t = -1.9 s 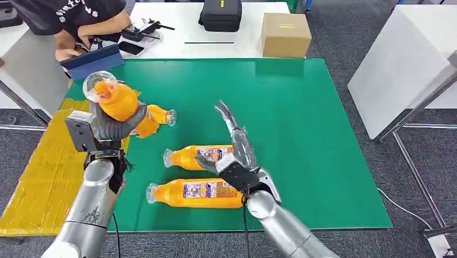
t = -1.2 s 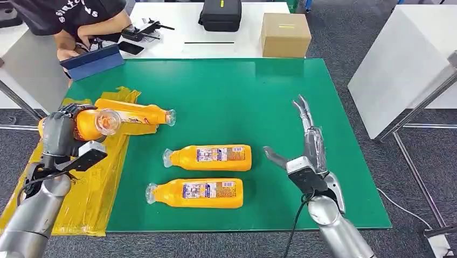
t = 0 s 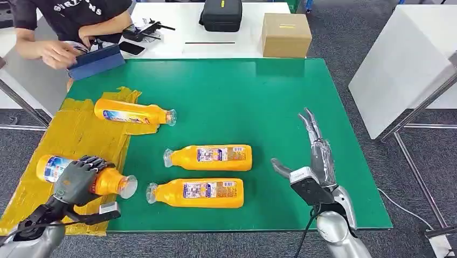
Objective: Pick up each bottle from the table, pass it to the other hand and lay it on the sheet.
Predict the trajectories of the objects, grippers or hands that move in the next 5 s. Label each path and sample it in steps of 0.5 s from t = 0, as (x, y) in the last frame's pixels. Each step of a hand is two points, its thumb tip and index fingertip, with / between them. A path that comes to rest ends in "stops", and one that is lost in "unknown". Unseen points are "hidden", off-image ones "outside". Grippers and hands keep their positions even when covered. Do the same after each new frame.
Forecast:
orange detergent bottle: (84, 176) (107, 161) (117, 158) (120, 158) (115, 155) (110, 157) (120, 147) (124, 144) (112, 125) (92, 94) (73, 63)
orange detergent bottle: (133, 114) (130, 52) (131, 17) (143, 36) (149, 43) stops
left robot hand: (100, 195)/(113, 165) (119, 180)/(131, 149) (128, 177)/(140, 146) (131, 176)/(143, 145) (129, 172)/(141, 141) (126, 173)/(137, 143) (128, 172)/(135, 137) (131, 169)/(132, 133) (136, 167)/(127, 124) (141, 164)/(121, 112) (146, 161)/(115, 101)
right robot hand: (272, 160)/(298, 114) (270, 162)/(298, 116) (270, 167)/(298, 123) (270, 172)/(297, 128) (270, 174)/(298, 128) (270, 174)/(298, 129) (268, 176)/(294, 131) (269, 176)/(289, 132) (263, 175)/(275, 133) (250, 173)/(256, 133) (238, 171)/(237, 133)
human hand on the left: (79, 51)/(76, 60) (98, 39)/(110, 61) (127, 26)/(138, 38) (144, 41)/(155, 51) (140, 41)/(148, 55) (70, 10)/(69, 11) (56, 3)/(53, 0) (62, 1)/(66, 1) (67, 14)/(76, 15) (71, 35)/(83, 38) (75, 56)/(90, 60)

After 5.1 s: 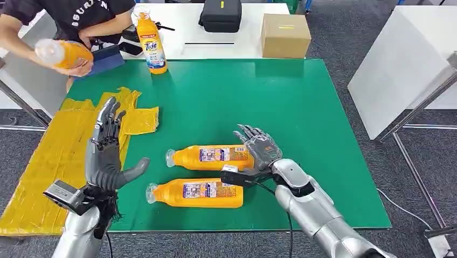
orange detergent bottle: (69, 56) (117, 47) (126, 46) stops
left robot hand: (147, 160)/(114, 98) (147, 161)/(114, 101) (148, 165)/(115, 106) (148, 166)/(115, 107) (149, 165)/(116, 107) (150, 164)/(117, 106) (150, 164)/(117, 106) (150, 163)/(117, 106) (150, 163)/(116, 106) (151, 164)/(118, 108) (152, 165)/(119, 110)
right robot hand: (236, 171)/(233, 133) (234, 171)/(233, 133) (235, 172)/(235, 135) (234, 172)/(234, 137) (233, 173)/(232, 139) (232, 173)/(231, 139) (230, 173)/(227, 139) (226, 173)/(222, 139) (221, 174)/(216, 140) (222, 173)/(219, 141) (225, 172)/(224, 142)
human hand on the left: (76, 61)/(91, 64) (117, 41)/(127, 48) (91, 10)/(95, 9) (78, 2)/(84, 4) (73, 1)/(82, 9) (76, 6)/(83, 17) (83, 10)/(85, 22) (86, 12)/(86, 24) stops

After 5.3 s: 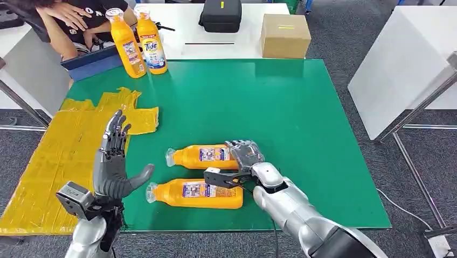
orange detergent bottle: (212, 158) (213, 156) (209, 131) (222, 100) (207, 93) (197, 95) (188, 100) (177, 105) (167, 109) (158, 109) (159, 110)
left robot hand: (152, 166)/(121, 110) (152, 167)/(120, 112) (152, 167)/(118, 113) (163, 152)/(134, 101) (187, 129)/(168, 85) (193, 122)/(176, 83) (189, 117)/(174, 83) (182, 111)/(172, 80) (171, 104)/(165, 77) (156, 101)/(152, 73) (158, 104)/(154, 74)
right robot hand: (227, 172)/(226, 143) (228, 171)/(226, 142) (229, 153)/(230, 120) (236, 133)/(248, 99) (218, 131)/(233, 99) (210, 133)/(224, 101) (205, 136)/(216, 102) (199, 140)/(207, 103) (193, 144)/(198, 104) (185, 143)/(191, 103) (185, 143)/(191, 103)
human hand on the left: (89, 14)/(87, 26) (89, 13)/(91, 23) (84, 12)/(92, 23) (67, 42)/(76, 49) (71, 48)/(76, 54) stops

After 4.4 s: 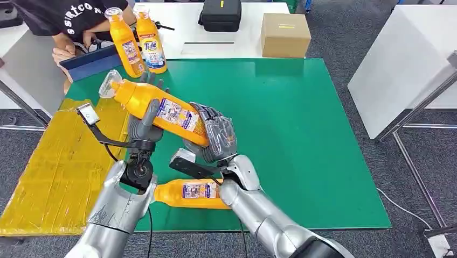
orange detergent bottle: (158, 109) (159, 110) (160, 110) (161, 110) (161, 110) (160, 110) (132, 105) (93, 93) (96, 100) (112, 145) (106, 167)
left robot hand: (156, 100)/(151, 73) (157, 103)/(153, 74) (159, 105)/(155, 75) (159, 104)/(154, 80) (158, 103)/(152, 82) (156, 102)/(150, 82) (136, 97)/(120, 77) (118, 96)/(71, 79) (116, 116)/(116, 80) (123, 158)/(134, 129) (117, 187)/(129, 158)
right robot hand: (185, 143)/(191, 103) (185, 143)/(191, 103) (186, 143)/(191, 103) (187, 142)/(192, 103) (187, 142)/(194, 102) (188, 144)/(197, 100) (194, 143)/(214, 95) (215, 147)/(244, 93) (239, 154)/(271, 103) (252, 163)/(283, 112) (258, 159)/(290, 108)

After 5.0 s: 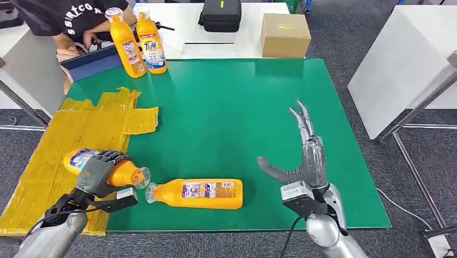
orange detergent bottle: (106, 167) (112, 162) (123, 157) (131, 156) (141, 151) (156, 141) (156, 141) (156, 141) (155, 141) (144, 124) (116, 81)
left robot hand: (117, 187)/(129, 158) (121, 180)/(131, 149) (131, 174)/(140, 134) (138, 173)/(146, 129) (145, 172)/(144, 130) (154, 168)/(140, 128) (153, 151)/(123, 107) (146, 136)/(104, 90) (143, 133)/(98, 88) (141, 132)/(96, 89) (137, 130)/(91, 90)
right robot hand: (258, 159)/(290, 108) (252, 157)/(282, 107) (248, 157)/(277, 107) (246, 158)/(273, 108) (241, 165)/(263, 114) (233, 175)/(248, 123) (224, 181)/(228, 134) (222, 178)/(220, 136) (218, 185)/(213, 143) (217, 201)/(205, 158) (221, 217)/(211, 174)
human hand on the left: (74, 48)/(79, 55) (75, 49)/(80, 55) (75, 49)/(79, 55) (74, 49)/(78, 55) (74, 49)/(78, 55) (74, 49)/(78, 55) (71, 41)/(75, 47) (77, 48)/(80, 55) (112, 92)/(110, 105) (132, 113)/(125, 130) (115, 83)/(119, 95)

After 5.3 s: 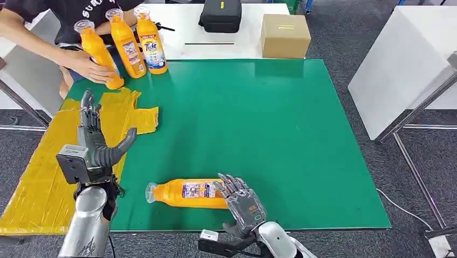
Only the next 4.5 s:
orange detergent bottle: (196, 194) (196, 193) (196, 191) (196, 190) (197, 188) (197, 187) (200, 179) (208, 149) (214, 127) (199, 121)
left robot hand: (134, 129)/(89, 90) (136, 131)/(91, 93) (137, 133)/(94, 94) (139, 132)/(96, 94) (140, 134)/(98, 96) (141, 135)/(101, 97) (140, 136)/(99, 98) (134, 137)/(92, 102) (143, 135)/(116, 102) (166, 132)/(150, 98)
right robot hand: (224, 226)/(214, 184) (225, 217)/(215, 177) (222, 207)/(214, 167) (224, 205)/(218, 166) (225, 204)/(218, 168) (226, 202)/(219, 169) (227, 197)/(222, 164) (233, 178)/(236, 142) (237, 161)/(243, 127) (223, 153)/(232, 117)
human hand on the left: (104, 65)/(116, 74) (64, 36)/(77, 52) (70, 86)/(65, 97) (71, 83)/(68, 91) stops

